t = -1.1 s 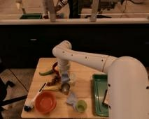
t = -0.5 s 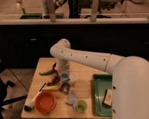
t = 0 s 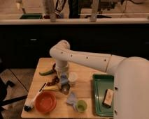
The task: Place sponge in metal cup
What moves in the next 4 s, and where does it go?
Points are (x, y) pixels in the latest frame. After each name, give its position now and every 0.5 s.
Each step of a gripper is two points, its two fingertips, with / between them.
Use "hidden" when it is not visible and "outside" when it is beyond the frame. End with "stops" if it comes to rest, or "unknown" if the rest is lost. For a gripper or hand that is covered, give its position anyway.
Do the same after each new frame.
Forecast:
blue sponge: (64, 79) (64, 81) (64, 84) (65, 85) stops
robot's right gripper: (63, 78)/(62, 78) (63, 81)/(62, 81) (63, 83)/(62, 83) (64, 84)/(63, 84) (64, 84)/(63, 84) (65, 84)/(64, 84) (64, 84)/(63, 84) (65, 85)/(62, 85) (70, 84)/(57, 85)

